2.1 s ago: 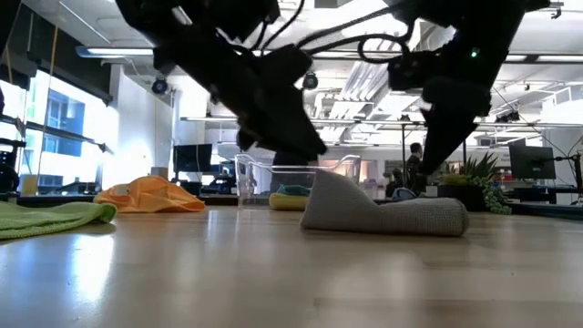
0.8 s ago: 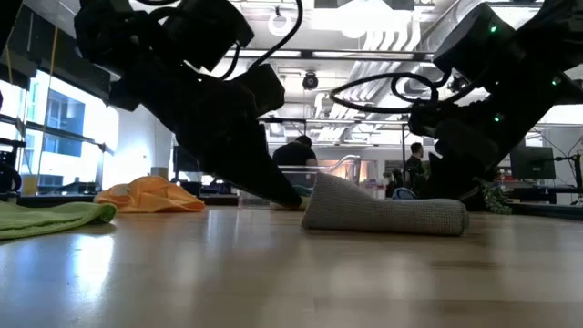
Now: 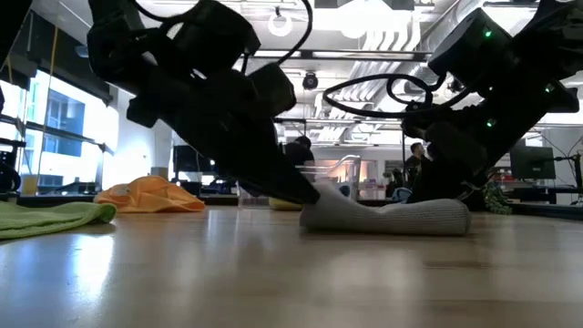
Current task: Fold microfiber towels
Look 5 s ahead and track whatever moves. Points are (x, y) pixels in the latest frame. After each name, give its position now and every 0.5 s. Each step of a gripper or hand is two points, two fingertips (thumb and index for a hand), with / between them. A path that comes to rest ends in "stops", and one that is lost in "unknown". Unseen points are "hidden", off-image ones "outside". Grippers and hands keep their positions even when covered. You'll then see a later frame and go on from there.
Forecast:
gray microfiber towel: (381, 214) (379, 215) (377, 216) (377, 216) (378, 217) (373, 216) (363, 215) (353, 213) stops
robot's left gripper: (317, 205)/(316, 202) (292, 222)/(291, 222) (308, 143)/(304, 137) (341, 195)/(341, 195) (332, 206)/(332, 206) (326, 160)/(326, 160) (327, 226)/(327, 226) (292, 220)/(292, 220) (299, 189)/(299, 189) (293, 194)/(293, 194) (315, 155)/(315, 155)
robot's right gripper: (403, 222)/(403, 222) (407, 226)/(407, 226) (393, 196)/(394, 197) (404, 195)/(404, 196) (415, 222)/(415, 222) (385, 178)/(385, 178) (365, 219)/(365, 219) (379, 208)/(379, 208) (417, 207)/(418, 207) (432, 219)/(432, 219) (406, 180)/(406, 182)

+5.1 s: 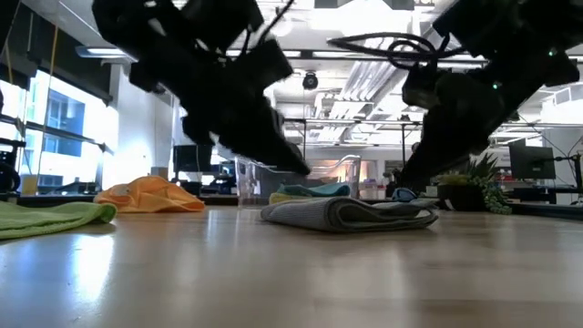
gray microfiber towel: (349, 215) (359, 215) (364, 215) (364, 215) (364, 215) (364, 214) (364, 208) (363, 202) (362, 197) (359, 195) (342, 191)
robot's left gripper: (309, 173)/(309, 173) (300, 205)/(300, 205) (296, 186)/(296, 186) (276, 192)/(278, 190) (297, 195)/(305, 186) (293, 218)/(297, 213) (301, 215)/(301, 215) (321, 172)/(321, 172) (322, 163)/(322, 164) (320, 161)/(320, 162) (271, 157)/(272, 153)
robot's right gripper: (400, 184)/(400, 185) (415, 219)/(415, 219) (415, 202)/(414, 207) (406, 173)/(407, 184) (389, 166)/(390, 179) (388, 165)/(389, 178) (390, 165)/(388, 177) (388, 151)/(380, 170) (381, 182)/(371, 195) (380, 190)/(379, 191) (365, 180)/(365, 181)

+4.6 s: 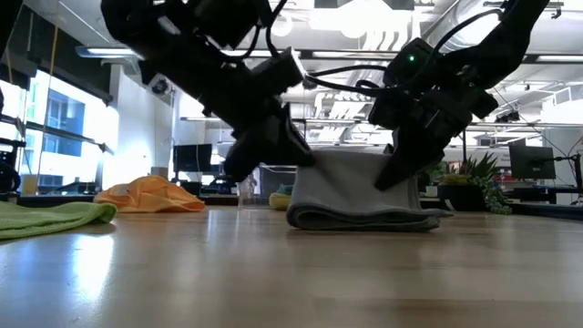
gray microfiber towel: (359, 195) (338, 190) (321, 178) (321, 178) (314, 175) (310, 170) (306, 163) (307, 135) (301, 146) (309, 157) (313, 165)
robot's left gripper: (313, 160)/(312, 163) (266, 166)/(268, 156) (280, 161)/(284, 143) (276, 158)/(276, 141) (291, 144)/(286, 127) (291, 138)/(288, 131) (292, 119)/(292, 119) (279, 111)/(279, 111) (274, 127)/(274, 127) (277, 149)/(277, 149) (276, 159)/(276, 159)
robot's right gripper: (378, 189)/(378, 190) (362, 179)/(362, 179) (341, 155)/(341, 155) (342, 155)/(342, 155) (338, 150)/(338, 150) (334, 147)/(334, 147) (326, 143)/(326, 143) (319, 118)/(319, 118) (316, 138)/(316, 138) (324, 150)/(324, 150) (325, 160)/(325, 160)

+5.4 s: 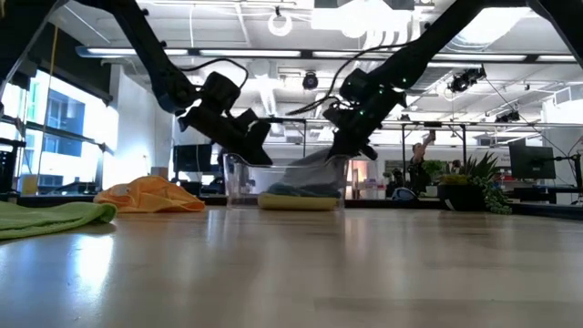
gray microfiber towel: (312, 174) (310, 174) (307, 176) (304, 177) (301, 179) stops
robot's left gripper: (269, 165)/(271, 165) (272, 138)/(277, 137) (264, 123)/(264, 123) (257, 122)/(257, 122) (257, 122)/(257, 122) (261, 121)/(261, 121) (262, 119)/(262, 119) (263, 119)/(263, 119) (259, 118)/(259, 118) (258, 119)/(258, 119) (262, 136)/(262, 136)
robot's right gripper: (328, 167)/(328, 167) (323, 165)/(323, 165) (304, 133)/(304, 133) (306, 148)/(306, 148) (312, 160)/(316, 165) (315, 152)/(320, 154) (309, 181)/(309, 181) (301, 160)/(301, 160) (302, 185)/(302, 185) (299, 179)/(299, 179) (331, 168)/(331, 168)

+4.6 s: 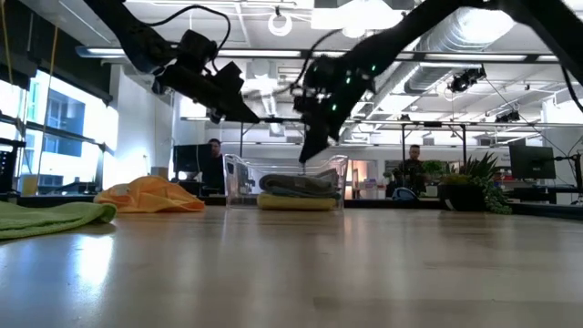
gray microfiber towel: (300, 183) (302, 183) (320, 184) (328, 184) stops
clear plastic bin: (285, 182) (287, 182) (305, 182) (312, 181) stops
yellow folded towel: (296, 202) (298, 202) (317, 203) (324, 203) stops
teal folded towel: (302, 192) (304, 192) (320, 193) (326, 193) (326, 193) (331, 193) stops
human hand: outside outside outside outside outside outside outside (91, 24)/(126, 56) (55, 69)/(89, 97) (7, 129)/(40, 151) outside
robot's left gripper: (259, 121)/(259, 121) (262, 136)/(262, 136) (280, 131)/(280, 131) (278, 137)/(278, 137) (276, 157)/(276, 157) (270, 160)/(270, 160) (258, 150)/(258, 150) (315, 149)/(315, 149) (312, 182)/(312, 182) (302, 187)/(302, 187) (297, 147)/(297, 147)
robot's right gripper: (299, 164)/(299, 164) (334, 169)/(334, 169) (348, 160)/(348, 160) (361, 134)/(361, 134) (366, 134)/(366, 134) (366, 134)/(366, 134) (366, 141)/(366, 141) (358, 124)/(358, 124) (358, 124)/(358, 124) (358, 124)/(358, 124) (367, 111)/(367, 111)

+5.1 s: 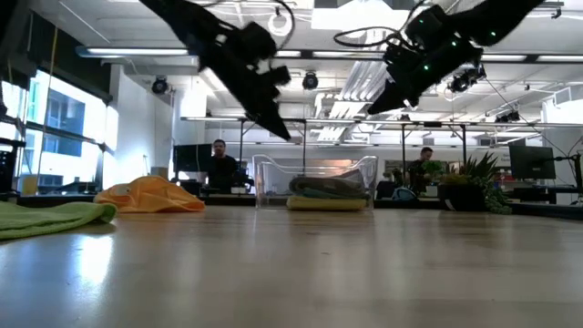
orange microfiber towel: (149, 197) (149, 197) (149, 197) (148, 197) (147, 198) (148, 197) (147, 198) (151, 196) (196, 175) (234, 177) (264, 195)
robot's left gripper: (289, 139)/(289, 139) (207, 117)/(207, 117) (176, 155)/(175, 155) (169, 193)/(165, 196) (166, 190)/(166, 190) (170, 164)/(168, 164) (159, 194)/(151, 194) (173, 179)/(173, 179) (233, 98)/(233, 98) (341, 105)/(341, 105) (352, 102)/(348, 98)
robot's right gripper: (367, 113)/(367, 113) (359, 111)/(359, 111) (351, 99)/(351, 99) (351, 98)/(351, 98) (351, 99)/(351, 99) (351, 101)/(351, 101) (351, 99)/(351, 99) (353, 104)/(353, 104) (355, 98)/(355, 98) (390, 92)/(390, 92) (403, 92)/(403, 92)

